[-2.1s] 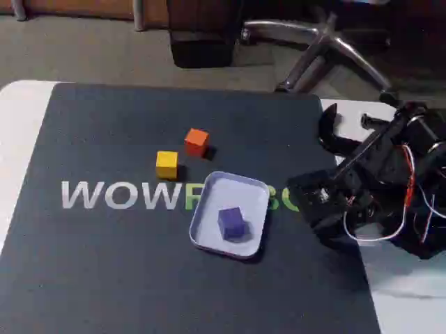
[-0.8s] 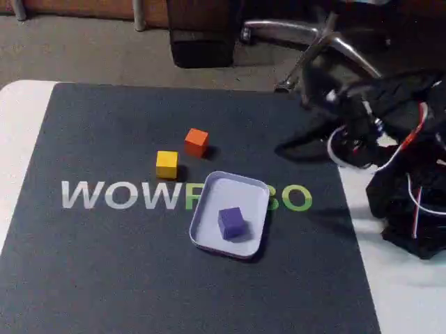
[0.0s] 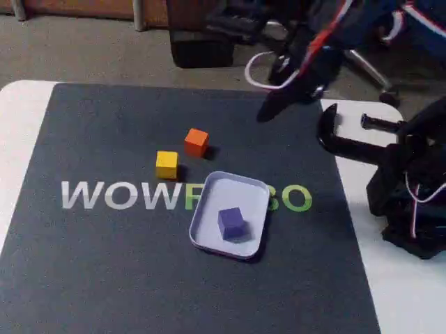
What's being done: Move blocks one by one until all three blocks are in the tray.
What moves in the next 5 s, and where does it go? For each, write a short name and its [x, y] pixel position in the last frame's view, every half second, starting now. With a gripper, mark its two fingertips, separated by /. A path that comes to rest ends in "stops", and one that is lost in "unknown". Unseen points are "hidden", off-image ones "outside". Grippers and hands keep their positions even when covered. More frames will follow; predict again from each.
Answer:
orange block: [197, 143] [197, 143] [197, 143] [197, 143] [197, 140] [198, 138] [222, 139] [261, 142] [239, 158] [238, 178] [236, 193]
gripper: [258, 116]/[256, 121] [221, 106]/[215, 114] [206, 109]/[196, 124] [199, 119]/[189, 140] [197, 126]/[189, 148] [195, 126]/[191, 138] [218, 127]/[219, 142] [261, 131]/[265, 148] [226, 150]/[231, 166] [213, 151]/[219, 171] [205, 144]/[210, 177]

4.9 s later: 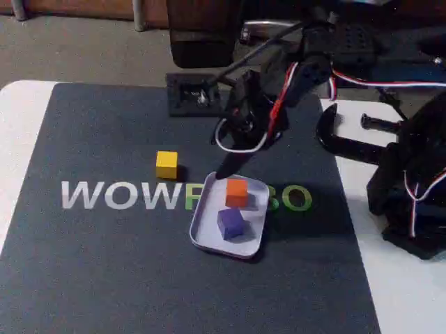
orange block: [236, 193] [236, 193] [236, 193] [236, 193] [236, 193] [236, 193] [236, 193] [237, 193] [247, 196] stops
yellow block: [167, 165] [167, 165] [167, 165] [167, 165] [167, 162] [180, 159] [212, 165] [218, 186] [213, 202] stops
gripper: [211, 147]/[218, 179] [179, 140]/[175, 169] [175, 140]/[170, 172] [166, 148]/[161, 180] [162, 153]/[160, 171] [169, 139]/[167, 153] [214, 150]/[219, 166] [216, 162]/[223, 180] [209, 159]/[220, 188] [218, 139]/[223, 160] [244, 125]/[244, 125]

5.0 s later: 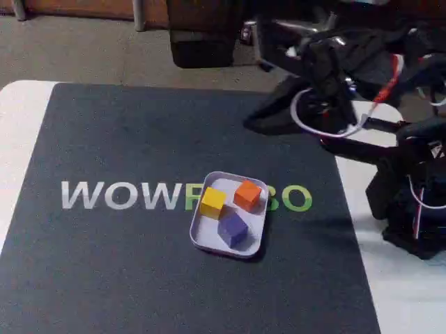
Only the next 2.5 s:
gripper: [244, 125]/[244, 125] [294, 159]/[294, 159] [293, 182]/[293, 182] [303, 200]/[303, 200] stops

